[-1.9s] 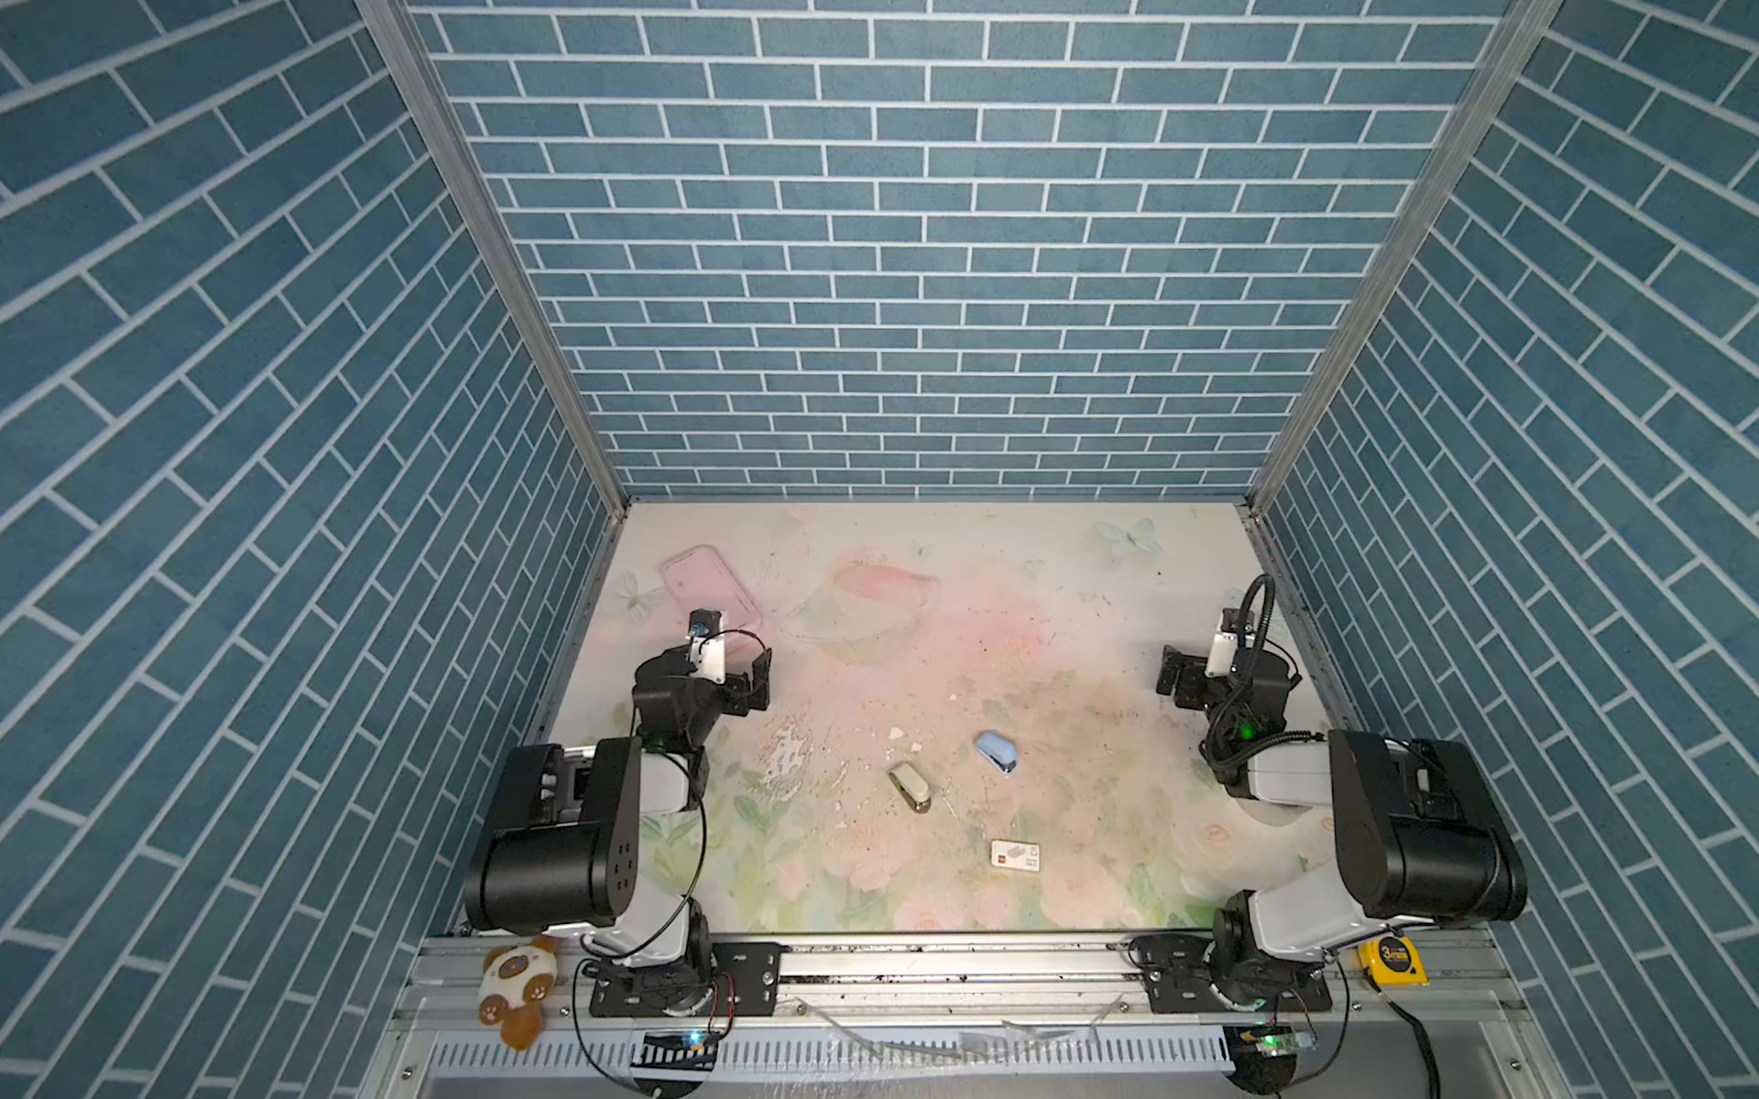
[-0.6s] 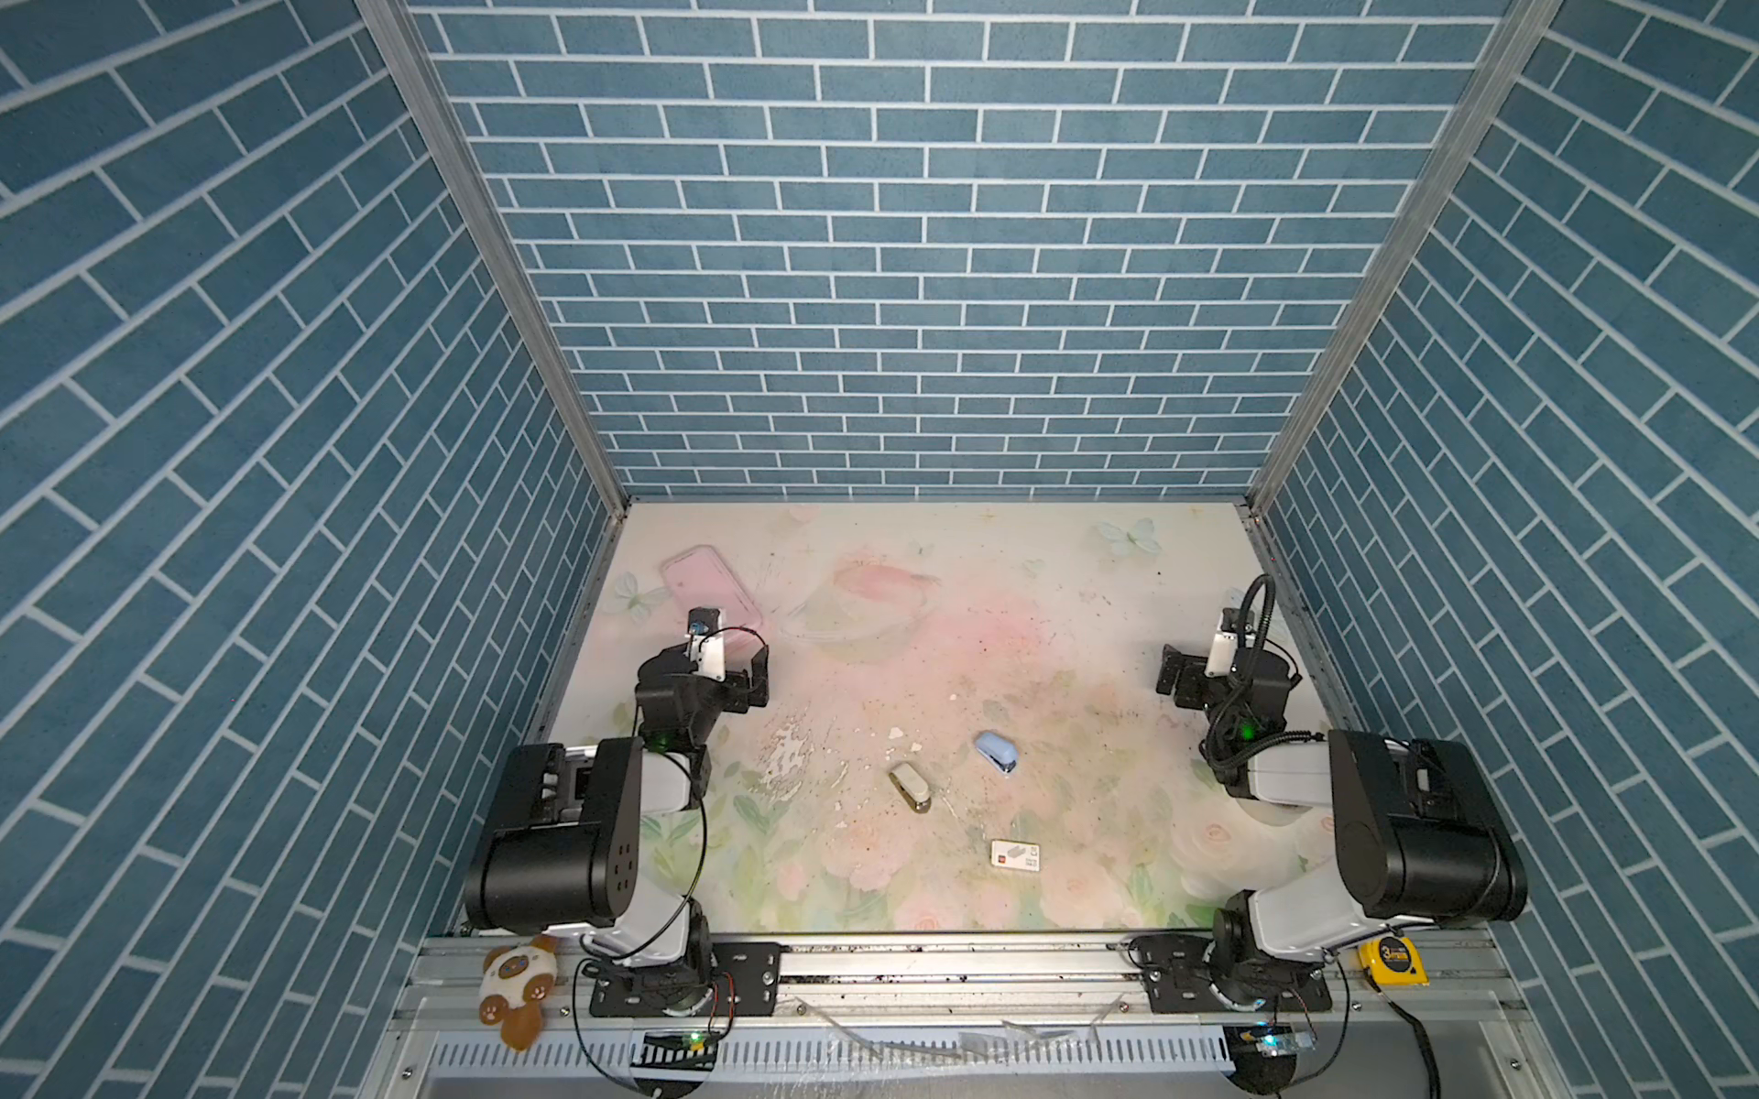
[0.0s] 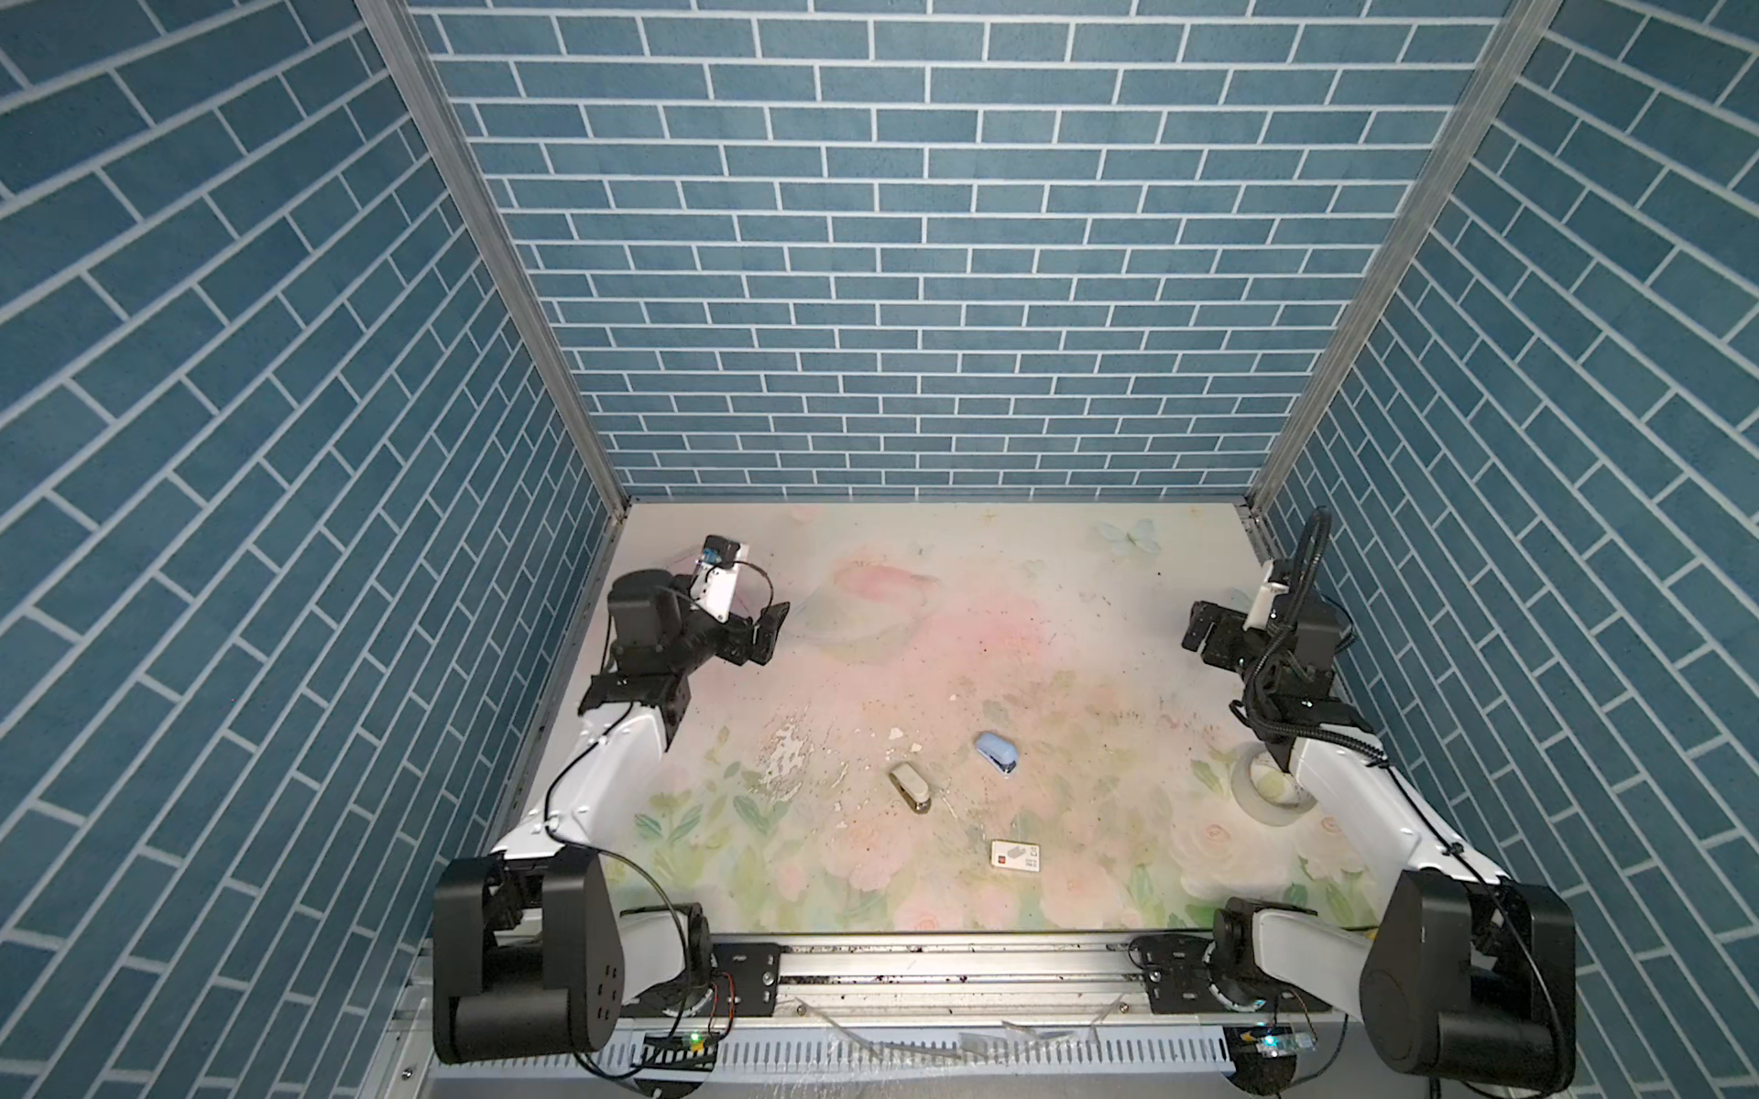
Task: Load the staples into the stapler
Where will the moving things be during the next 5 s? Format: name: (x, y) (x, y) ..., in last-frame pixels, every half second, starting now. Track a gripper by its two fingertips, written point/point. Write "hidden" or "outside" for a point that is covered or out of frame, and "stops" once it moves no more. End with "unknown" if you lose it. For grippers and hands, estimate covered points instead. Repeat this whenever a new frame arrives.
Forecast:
robot's left gripper: (726, 580)/(787, 606) (864, 713)/(883, 790) (962, 798)/(958, 880) (998, 817)/(996, 885) (1008, 825)/(1007, 883) (1012, 831)/(1011, 877) (1013, 837)/(1015, 871) (1014, 823)/(1020, 867) (1003, 830)/(1005, 878) (1010, 821)/(1014, 867) (1011, 837)/(1013, 867)
robot's right gripper: (1194, 606)/(1262, 626) (1118, 707)/(1162, 736) (1081, 784)/(1108, 817) (1081, 780)/(1105, 811) (1088, 785)/(1109, 814) (1090, 788)/(1111, 816) (1089, 791)/(1110, 818) (1076, 801)/(1097, 830) (1063, 804)/(1081, 830) (1050, 819)/(1068, 841) (1043, 825)/(1059, 843)

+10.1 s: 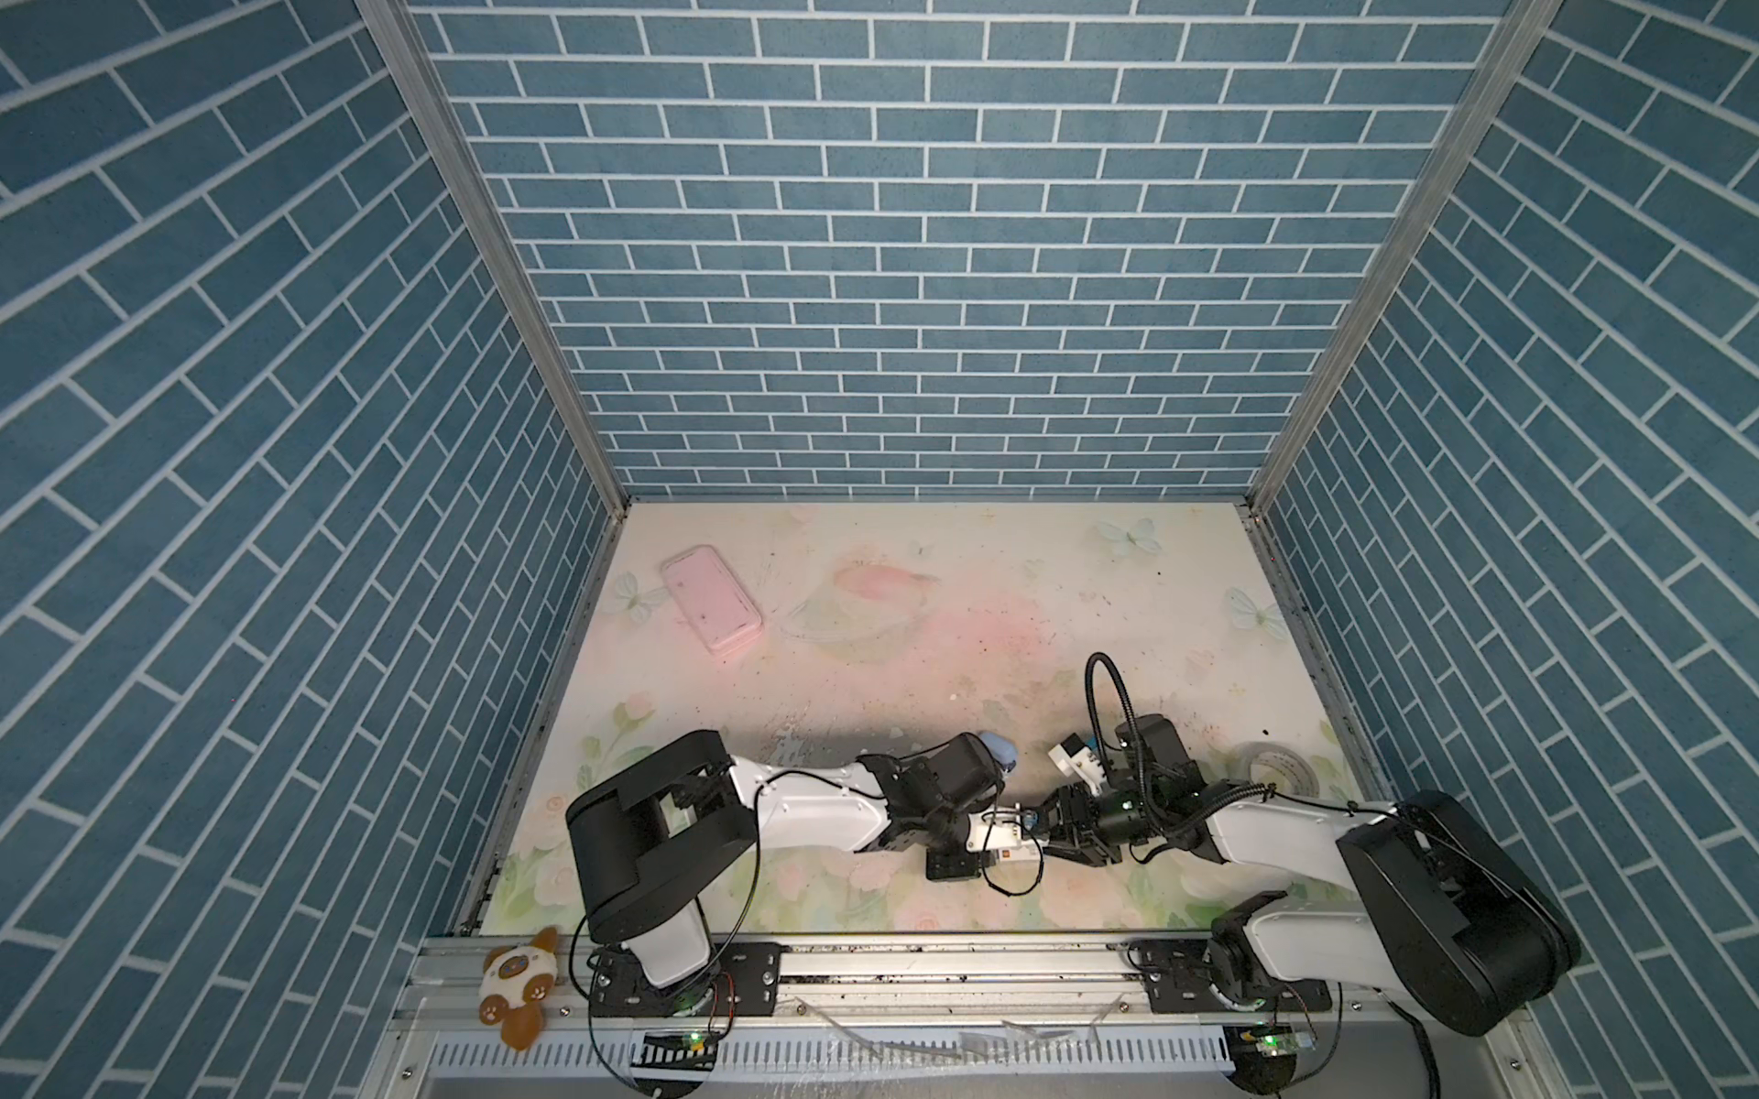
white staple box sleeve: (1014, 852) (1014, 852) (1020, 852) (1031, 849) (1047, 842) stops
robot's left gripper: (989, 840)/(989, 862) (981, 842)/(981, 864) (967, 846)/(967, 867) (959, 847)/(959, 869) (959, 842)/(958, 874) (962, 829)/(960, 882) (960, 756)/(954, 812) (926, 769)/(911, 819) (927, 766)/(911, 813) stops
robot's right gripper: (1017, 834)/(1033, 848) (1016, 834)/(1032, 848) (1017, 834)/(1033, 846) (1027, 832)/(1045, 844) (1045, 822)/(1068, 837) (1061, 800)/(1091, 815) (1071, 761)/(1097, 773) stops

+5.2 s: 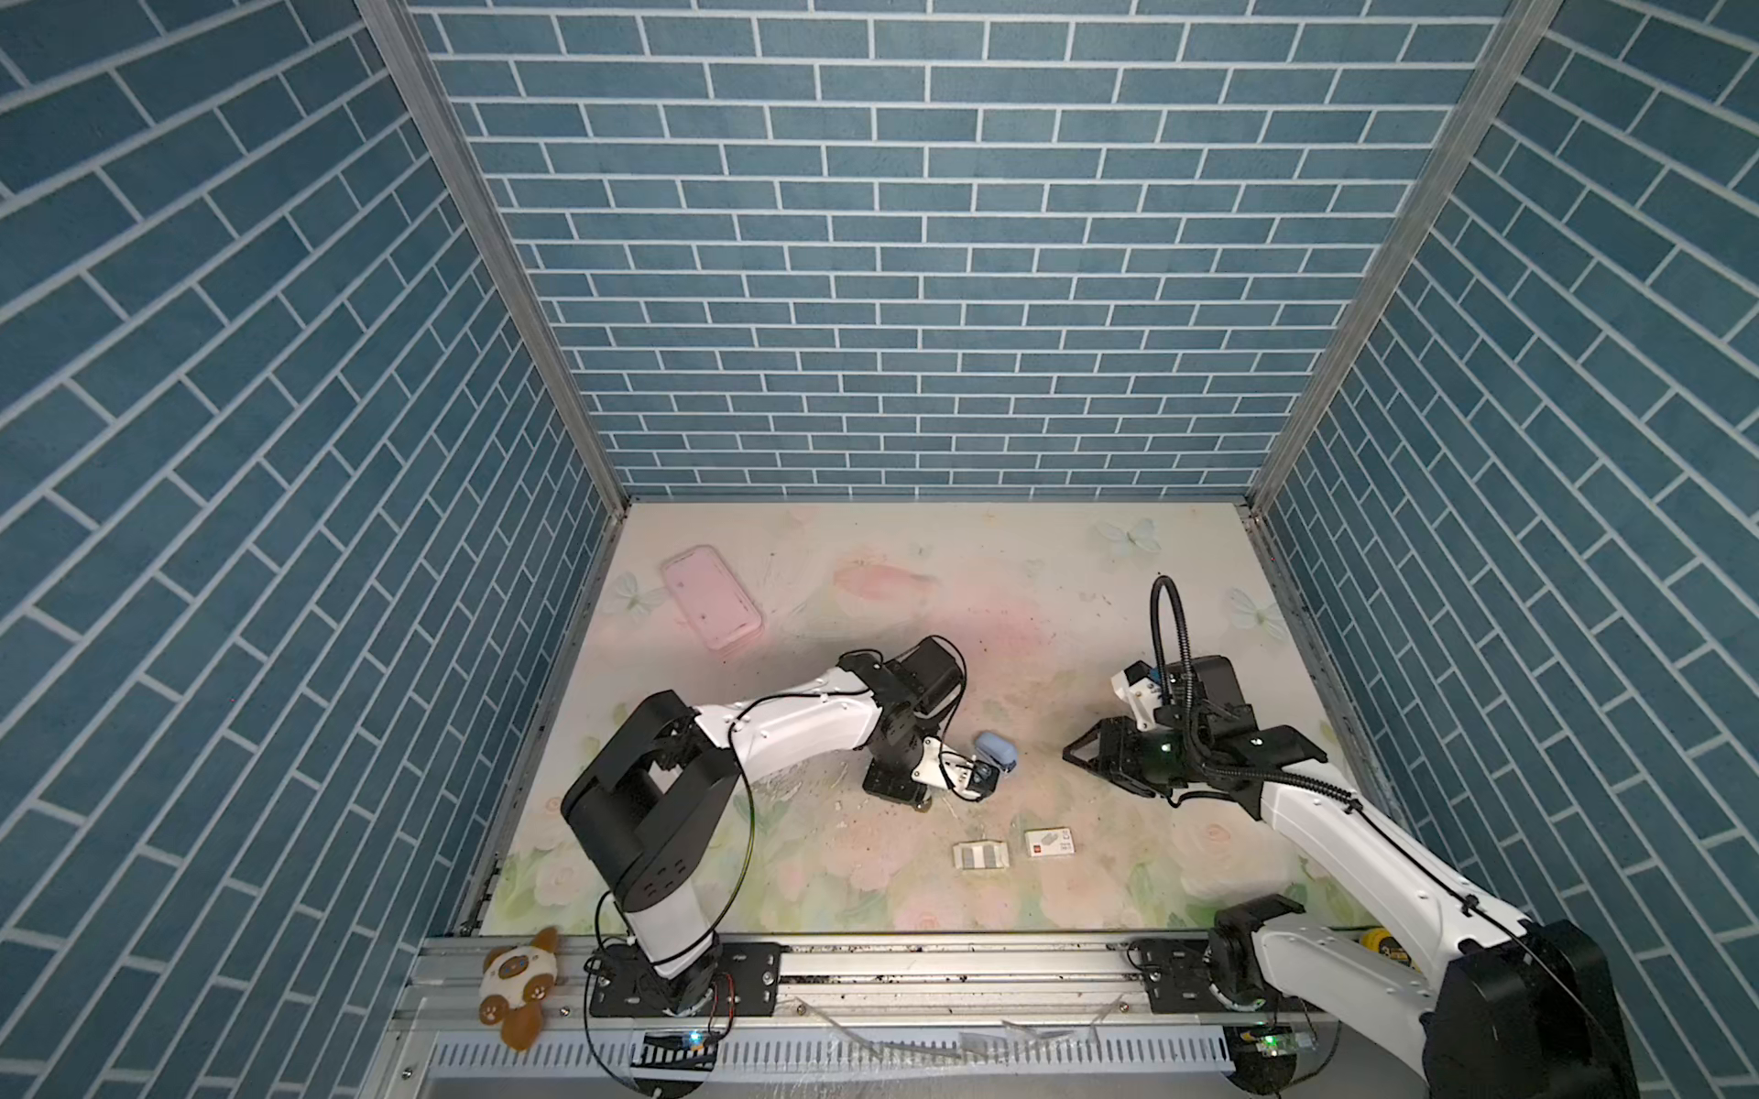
olive and cream stapler: (910, 786) (910, 786) (912, 784) (921, 774) (936, 761) (965, 735) (976, 728) stops
robot's left gripper: (923, 776)/(915, 801) (923, 776)/(914, 803) (923, 776)/(914, 803) (920, 784)/(915, 800) (946, 749)/(944, 766) (969, 725)/(969, 742) (977, 715)/(978, 732) (976, 714)/(977, 732) (974, 716)/(975, 733) (984, 710)/(986, 727) (993, 700)/(995, 717)
robot's right gripper: (1065, 754)/(1088, 765) (1065, 753)/(1087, 765) (1065, 753)/(1087, 765) (1065, 753)/(1087, 765) (1044, 741)/(1062, 749) (1013, 741)/(1029, 748) (994, 732)/(1007, 738) (997, 727)/(1010, 732) (991, 730)/(1004, 735) stops

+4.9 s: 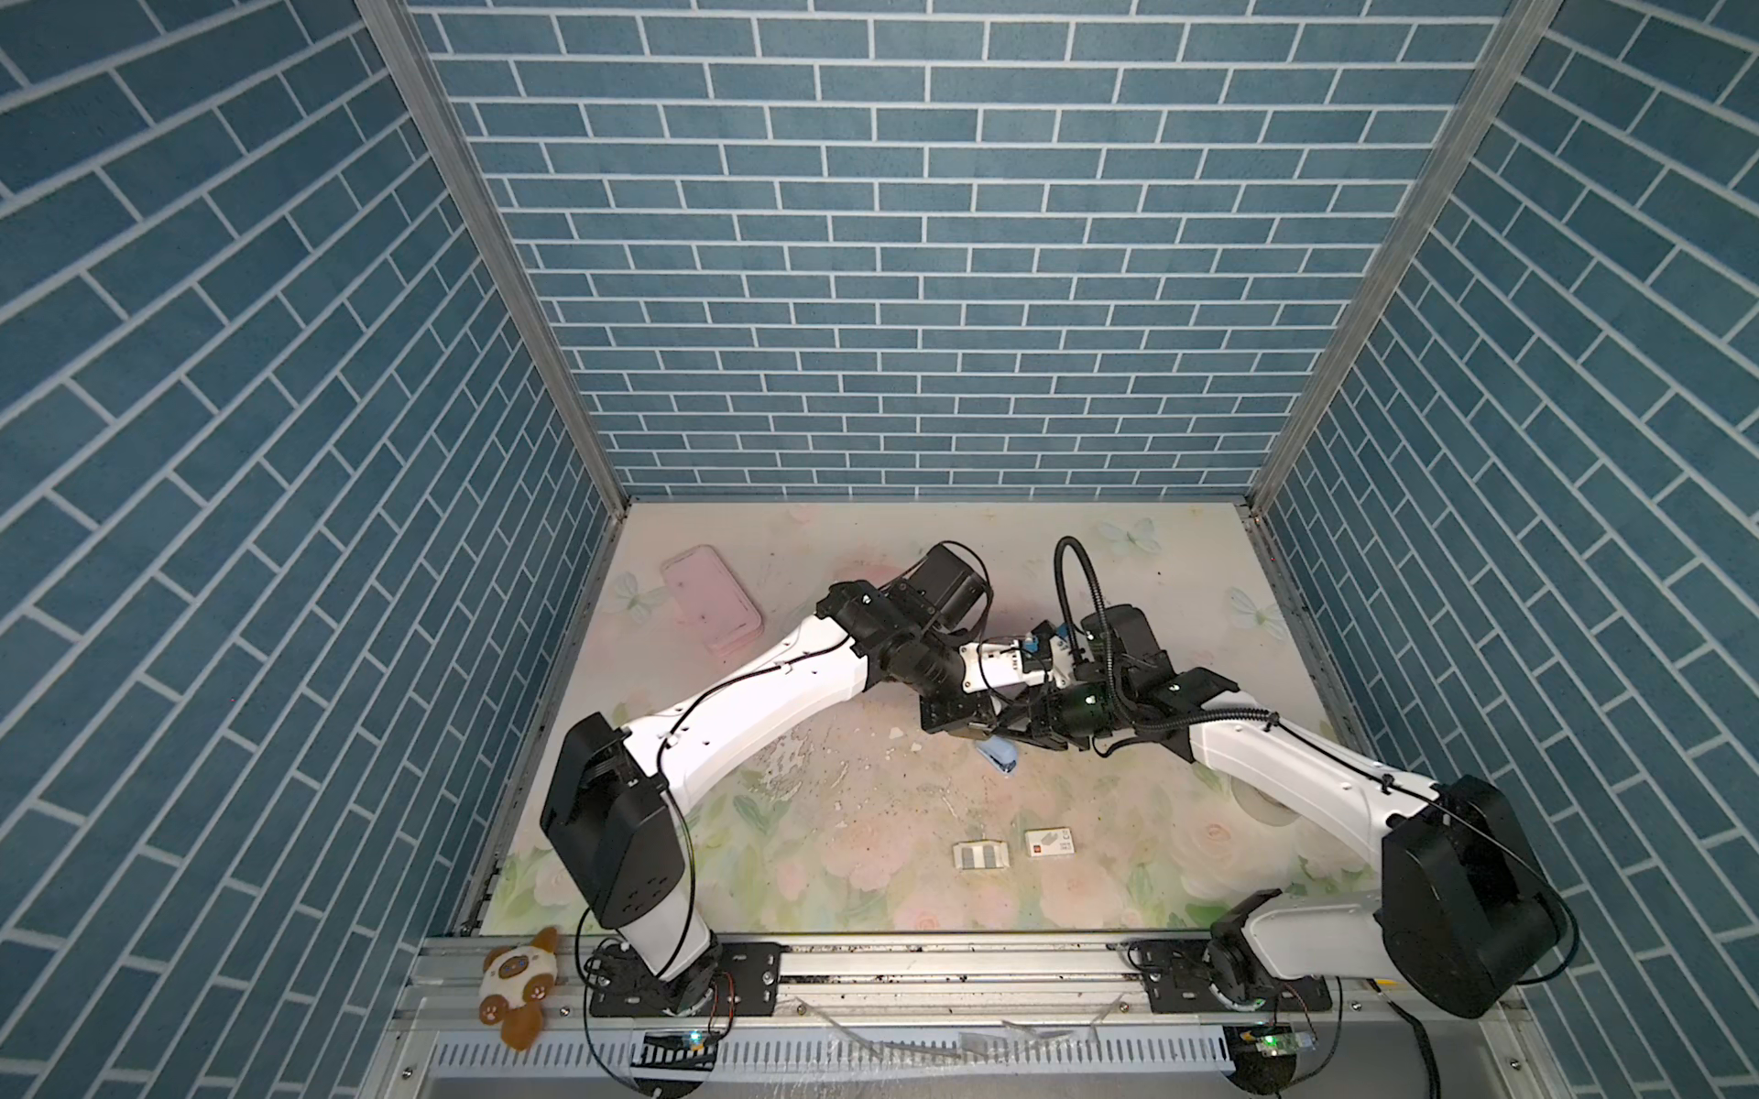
olive and cream stapler: (981, 723) (981, 719) (981, 718) (979, 720) (977, 724) (992, 730) (1006, 733) (1015, 736) (1020, 736) (1019, 736) (1030, 728)
robot's left gripper: (990, 701)/(992, 719) (999, 695)/(1003, 712) (1011, 683)/(1015, 700) (1009, 684)/(1013, 700) (987, 680)/(991, 694) (1020, 688)/(1022, 699) (1029, 690)/(1030, 700) (1036, 693)/(1037, 701) (1042, 689)/(1043, 696) (1040, 687)/(1041, 700) (997, 642)/(1005, 664)
robot's right gripper: (988, 727)/(994, 730) (985, 727)/(990, 730) (980, 724)/(986, 728) (977, 723)/(987, 728) (998, 757)/(1016, 761) (1008, 751)/(1021, 745) (1004, 744)/(1018, 736) stops

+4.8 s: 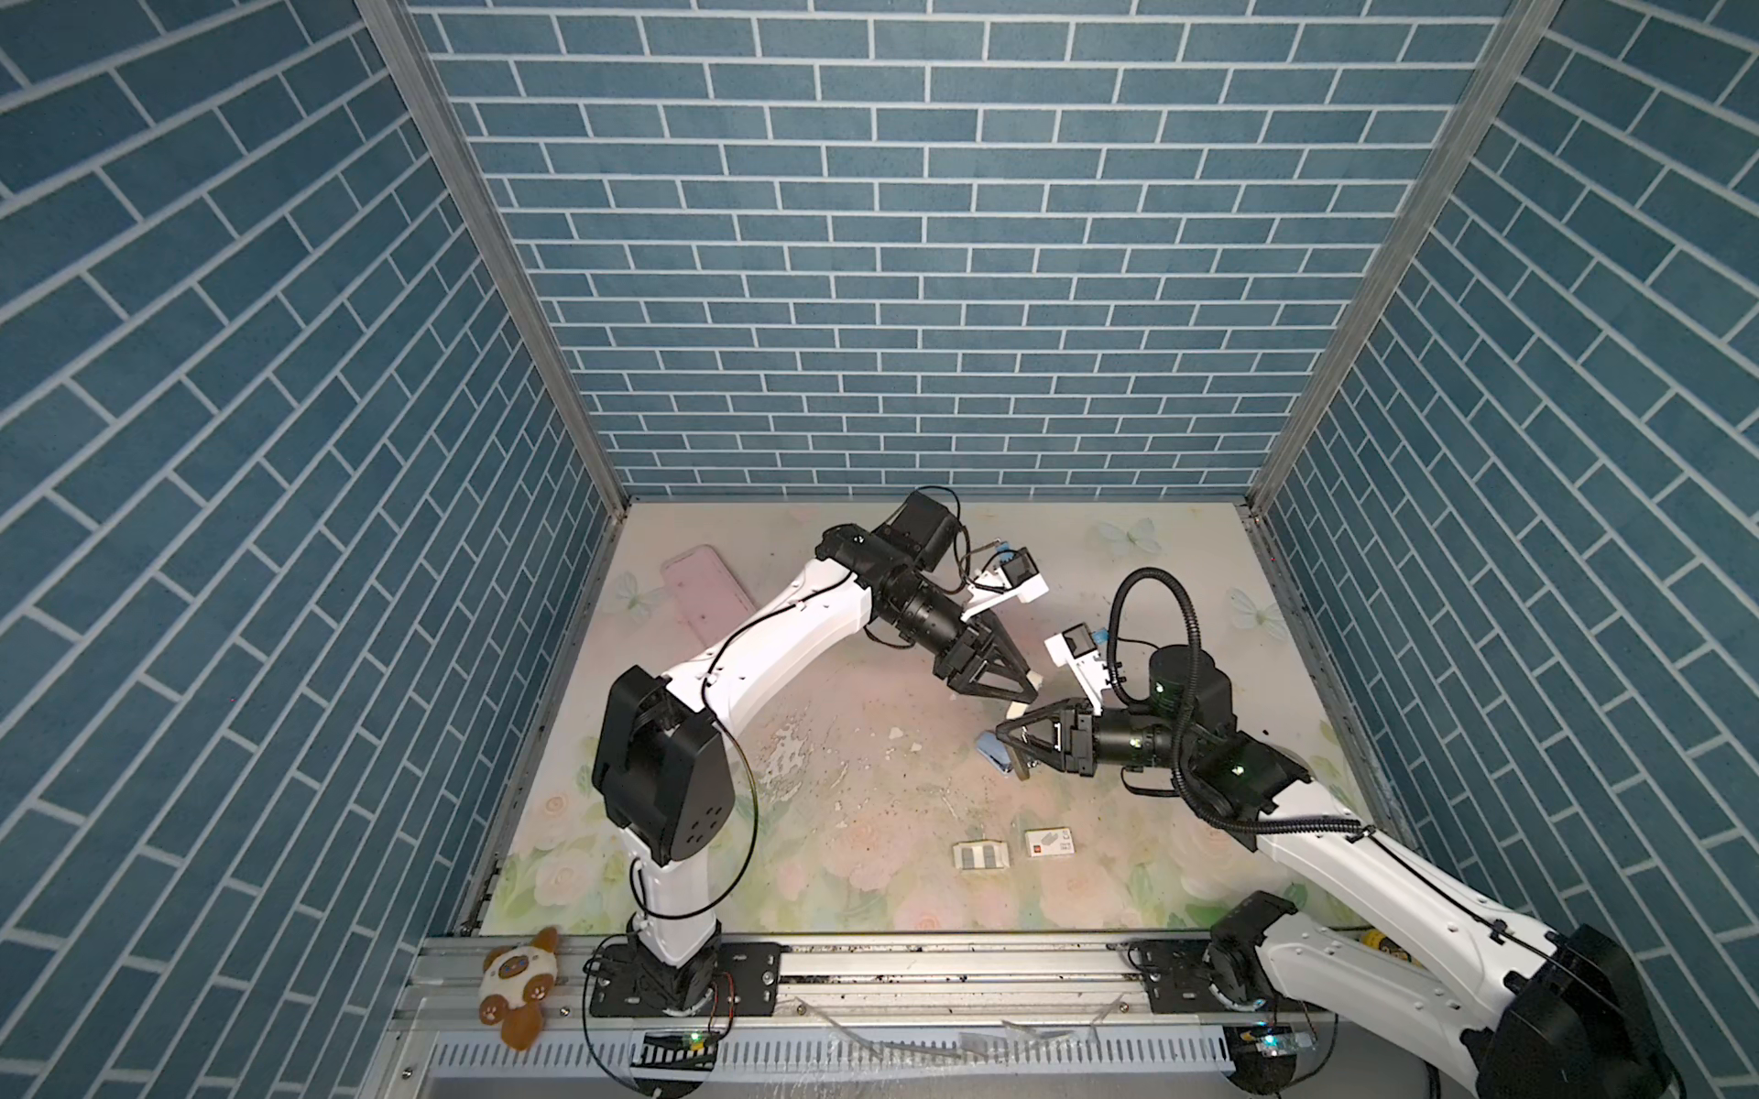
olive and cream stapler: (1017, 736) (1050, 715) (1064, 713) (1056, 723) stops
robot's left gripper: (1028, 673)/(1032, 694) (940, 609)/(958, 634) (910, 632)/(929, 662) (907, 642)/(925, 672) (901, 651)/(919, 683) (901, 654)/(919, 690) (947, 693)/(953, 738) (999, 715)/(993, 758) (1017, 729)/(1006, 770) stops
robot's right gripper: (999, 730)/(1004, 726) (1028, 721)/(1042, 719) (1049, 726)/(1066, 724) (1042, 736)/(1059, 733) (1027, 742)/(1052, 734) (1033, 738)/(1066, 727) (1069, 743)/(1105, 739) (1132, 748)/(1168, 762) stops

